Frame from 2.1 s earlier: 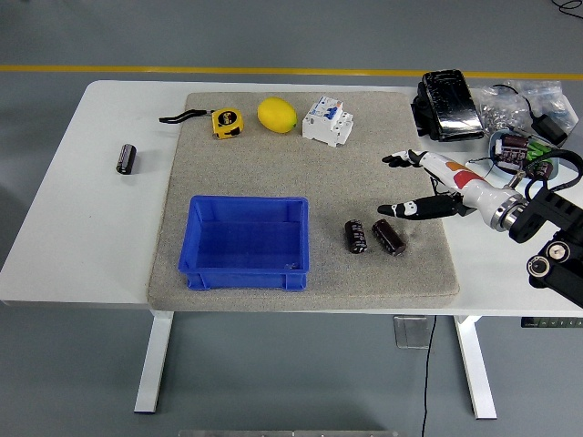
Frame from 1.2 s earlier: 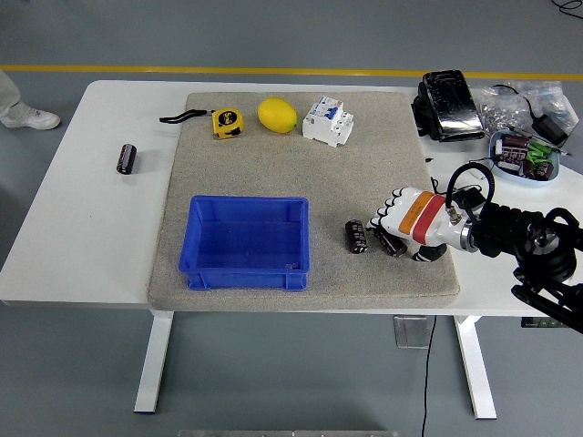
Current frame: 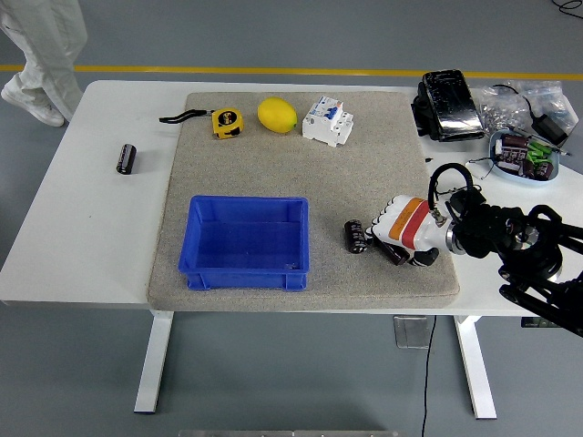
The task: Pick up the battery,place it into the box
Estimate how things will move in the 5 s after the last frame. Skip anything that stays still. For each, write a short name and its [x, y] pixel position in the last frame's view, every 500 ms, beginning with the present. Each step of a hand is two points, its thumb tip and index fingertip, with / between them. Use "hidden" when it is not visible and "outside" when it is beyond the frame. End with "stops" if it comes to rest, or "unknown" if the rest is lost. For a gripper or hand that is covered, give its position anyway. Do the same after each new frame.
dark brown cylindrical battery: [391, 249] [392, 249] [396, 250] [401, 249] [403, 252] [405, 253] [406, 252] stops
white five-fingered robot hand: [410, 262]/[366, 237] [405, 269]/[361, 239] [397, 264]/[367, 243] [396, 258]/[377, 247] [401, 272]/[371, 247] [411, 272]/[372, 247] [416, 270]/[373, 250] [421, 271]/[372, 252] [426, 269]/[366, 248] stops
human hand with bracelet on the left: outside [55, 16]/[53, 28] [119, 6]/[115, 19] [183, 10]/[180, 23] [243, 34]/[242, 46] [253, 21]/[249, 31] [300, 15]/[296, 27] [302, 15]/[298, 26] [273, 23]/[272, 34] [240, 32]/[240, 42] [258, 36]/[256, 47]
human hand with watch on the right: outside outside outside outside outside [399, 30]/[406, 39] [422, 54]/[429, 63] [421, 51]/[427, 61] [407, 50]/[407, 56] [375, 48]/[371, 59] [382, 76]/[378, 88]

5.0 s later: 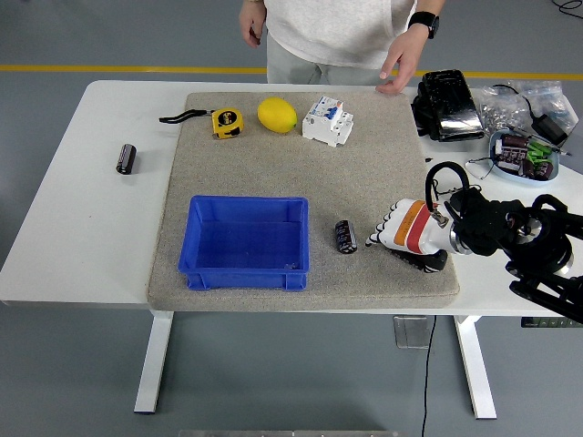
dark brown cylindrical battery: [409, 256] [408, 255] [408, 255] [403, 250] [372, 235] [302, 233] [277, 229] [267, 244] stops
white five-fingered robot hand: [425, 270]/[367, 245] [426, 270]/[378, 249] [424, 267]/[388, 252] [418, 262]/[387, 249] [388, 248]/[356, 234] [318, 245]/[286, 230] [294, 242]/[261, 228] [291, 240]/[232, 209] [316, 226]/[271, 175] [349, 242]/[322, 188] [356, 256]/[331, 205]
human hand with bracelet on the left: [258, 36]/[256, 47] [271, 40]/[268, 49] [271, 41]/[269, 50] [269, 46]/[266, 54] [257, 53]/[255, 63] [254, 56]/[253, 65] stops
human hand with watch on the right: [382, 76]/[378, 88] [387, 67]/[386, 78] [412, 83]/[419, 89] [404, 83]/[410, 89] [393, 77]/[396, 83] [387, 76]/[389, 82] stops

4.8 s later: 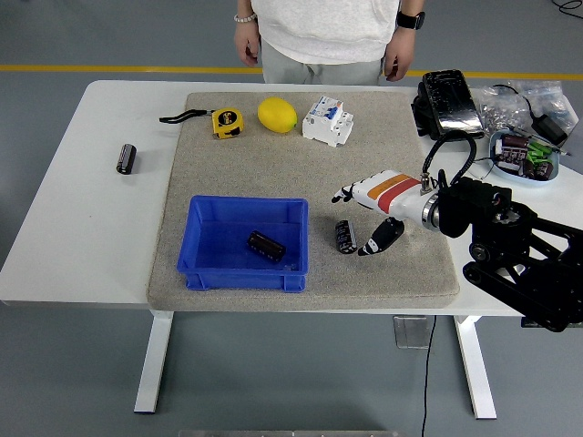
dark brown cylindrical battery: [266, 246] [267, 245] [266, 247] [266, 246] [267, 245] [266, 246] [267, 245] [267, 245] [267, 245] [278, 230] [271, 241]
black cylindrical battery: [345, 237] [345, 237] [345, 237] [344, 236] [348, 237] [346, 235] [342, 223] [305, 201] [271, 227] [265, 256] [251, 248]
white five-fingered robot hand: [359, 253]/[332, 201] [351, 259]/[329, 211] [345, 260]/[328, 215] [343, 254]/[336, 220] [343, 253]/[339, 225] [341, 250]/[337, 223] [336, 238]/[334, 212] [299, 216]/[298, 188] [274, 244]/[263, 215] [277, 253]/[251, 200] [284, 231]/[261, 175]
human hand with bracelet on the left: [254, 57]/[253, 66] [254, 57]/[253, 66] [254, 57]/[254, 66] [256, 57]/[255, 66] [264, 51]/[261, 60] [261, 31]/[259, 39] [219, 15]/[217, 24] outside outside outside outside
human hand with watch on the right: [385, 74]/[388, 80] [384, 74]/[387, 80] [386, 76]/[389, 81] [387, 76]/[390, 83] [391, 79]/[394, 86] [375, 78]/[381, 85] [310, 52]/[316, 61] [207, 39]/[214, 50] [58, 38]/[65, 48] outside outside

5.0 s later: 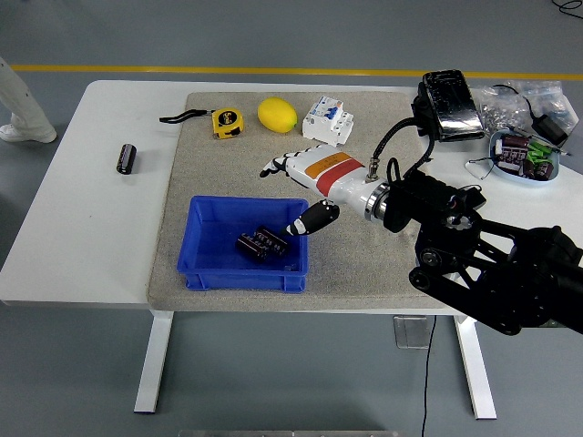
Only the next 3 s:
black cylindrical battery: [251, 248] [239, 259] [248, 252] stops
white five-fingered robot hand: [284, 231]/[261, 175] [294, 189]/[299, 126] [375, 121]/[387, 76] [428, 137]/[415, 123] [445, 146]/[424, 146] stops

